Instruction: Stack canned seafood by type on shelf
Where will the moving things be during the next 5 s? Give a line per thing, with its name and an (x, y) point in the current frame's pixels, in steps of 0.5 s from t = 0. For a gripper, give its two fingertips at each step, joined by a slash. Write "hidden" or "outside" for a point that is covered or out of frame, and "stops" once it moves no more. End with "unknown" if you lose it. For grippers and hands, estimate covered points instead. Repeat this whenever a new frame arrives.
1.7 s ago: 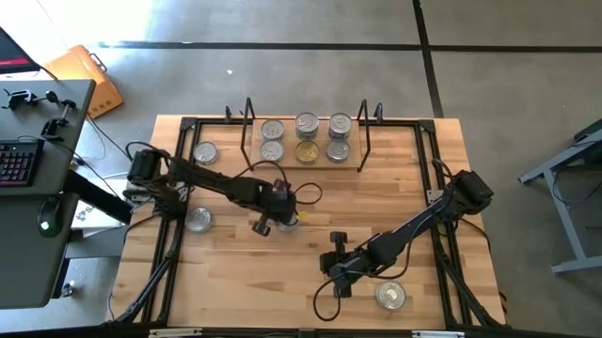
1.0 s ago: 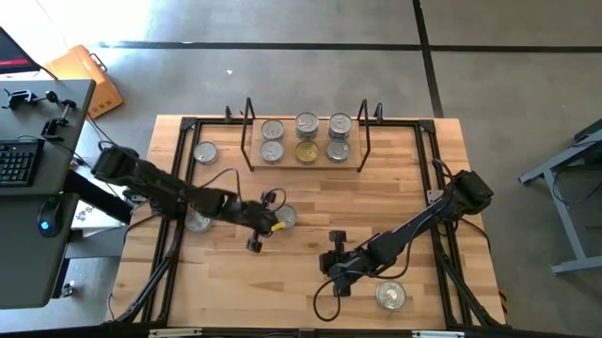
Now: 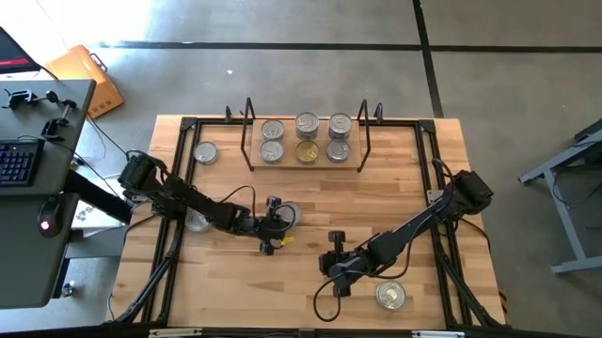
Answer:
silver can with teal label: (288, 214) (285, 210) (281, 199) (277, 159) (274, 131) (272, 127) stops
robot's left gripper: (288, 225)/(288, 225) (285, 227)/(285, 227) (281, 214)/(281, 214) (281, 166)/(281, 166) (278, 140)/(278, 140) (275, 134)/(275, 134) (273, 132)/(273, 132) (273, 131)/(273, 132) (275, 127)/(276, 131) (295, 140)/(296, 145) (277, 198)/(277, 200)

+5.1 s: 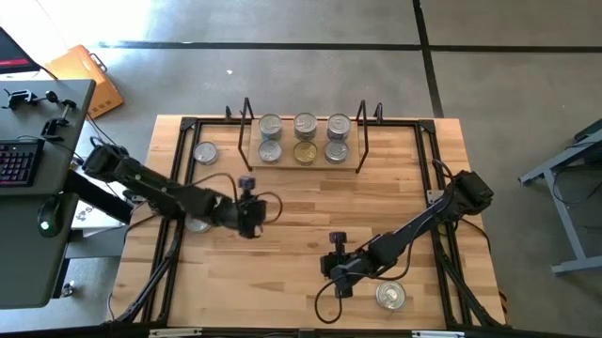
silver seafood can: (198, 220) hidden hidden hidden hidden hidden (273, 225) (278, 226) (285, 225) (296, 223) (305, 201)
robot's left gripper: (267, 200)/(267, 200) (206, 212)/(206, 212) (197, 218)/(197, 218) (196, 217)/(196, 217) (208, 224)/(208, 224) (202, 218)/(202, 218) (266, 227)/(266, 227) (277, 236)/(275, 239) (279, 230)/(274, 236) (290, 232)/(290, 232) (297, 217)/(297, 217)
robot's right gripper: (323, 265)/(323, 265) (322, 266)/(322, 266) (322, 266)/(322, 266) (322, 266)/(322, 266) (322, 266)/(322, 266) (322, 267)/(322, 266) (321, 267)/(321, 267) (322, 267)/(322, 267) (323, 266)/(323, 266) (352, 252)/(352, 252) (359, 250)/(359, 250)

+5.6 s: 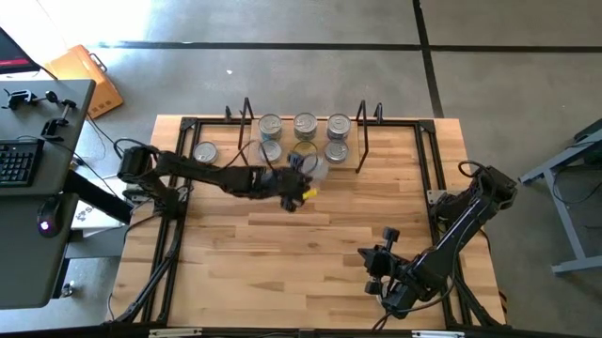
silver seafood can: (315, 168) (310, 158) (306, 149) stops
robot's left gripper: (312, 178)/(312, 178) (307, 156)/(307, 156) (307, 157)/(307, 157) (307, 155)/(307, 159) (306, 168)/(306, 172) (293, 208)/(293, 213) (282, 211)/(283, 216) (270, 208)/(270, 213) (269, 209)/(270, 214) (263, 199)/(265, 203) (230, 172)/(230, 172)
robot's right gripper: (359, 250)/(359, 249) (358, 248)/(358, 248) (358, 248)/(358, 248) (358, 248)/(358, 248) (360, 246)/(360, 246) (360, 246)/(360, 246) (352, 258)/(352, 257) (316, 233)/(316, 232) (292, 210)/(293, 201) (297, 221)/(295, 209) (299, 224)/(298, 212)

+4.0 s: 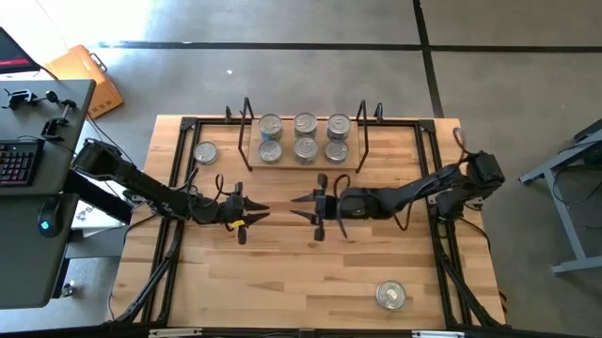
silver seafood can: (205, 153) (205, 153) (205, 153) (205, 153) hidden hidden hidden (240, 202) (273, 219) (284, 221) (290, 218)
robot's left gripper: (269, 209)/(270, 214) (263, 199)/(265, 203) (230, 172)/(230, 172) (216, 164)/(220, 166) (205, 155)/(215, 161) (206, 164)/(214, 168) (211, 179)/(219, 183) (234, 210)/(241, 215) (284, 232)/(283, 242) (274, 226)/(270, 235) (278, 224)/(276, 228)
robot's right gripper: (292, 210)/(293, 201) (297, 221)/(295, 209) (299, 224)/(298, 212) (304, 225)/(303, 214) (305, 228)/(303, 217) (305, 228)/(303, 217) (306, 230)/(304, 219) (306, 232)/(304, 220) (309, 234)/(307, 223) (319, 265)/(317, 254) (334, 274)/(332, 262)

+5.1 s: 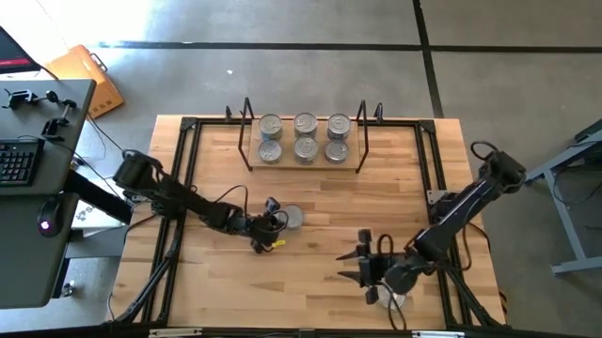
silver seafood can: (291, 218) (306, 200) (322, 182) (338, 163) (339, 197) (341, 192) (343, 186) (345, 185) (344, 190) (347, 217) (360, 232)
robot's left gripper: (281, 225)/(281, 227) (298, 223)/(298, 223) (317, 204)/(317, 204) (337, 168)/(337, 168) (335, 171)/(335, 171) (337, 210)/(333, 214) (337, 211)/(335, 214) (343, 189)/(340, 197) (339, 198)/(338, 199) (337, 212)/(337, 212) (335, 216)/(335, 216)
robot's right gripper: (338, 273)/(337, 261) (352, 274)/(352, 261) (357, 268)/(358, 256) (357, 267)/(358, 255) (357, 267)/(358, 255) (357, 267)/(358, 255) (357, 265)/(358, 253) (357, 264)/(358, 252) (357, 263)/(358, 251) (357, 263)/(359, 251) (355, 253)/(358, 242)

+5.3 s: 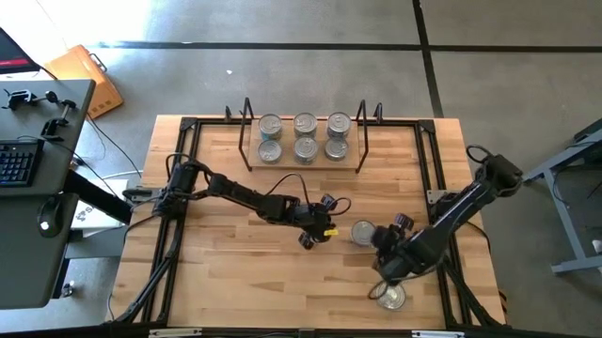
silver seafood can: (363, 233) (342, 224) (322, 216) (311, 210) (308, 207) (308, 207) (307, 213) (305, 217) (306, 215) (308, 213) (314, 215)
robot's left gripper: (335, 224)/(335, 224) (323, 218)/(323, 218) (299, 216)/(299, 216) (303, 210)/(303, 210) (301, 207)/(301, 207) (293, 221)/(293, 221) (289, 206)/(289, 206) (292, 209)/(292, 209) (293, 210)/(293, 210) (291, 209)/(291, 209) (301, 227)/(300, 229)
robot's right gripper: (376, 244)/(381, 235) (357, 234)/(359, 226) (335, 211)/(339, 205) (324, 214)/(327, 208) (329, 235)/(331, 227) (324, 196)/(328, 191) (321, 232)/(322, 225) (311, 231)/(311, 223) (308, 231)/(306, 220) (311, 225)/(311, 225) (316, 227)/(316, 227)

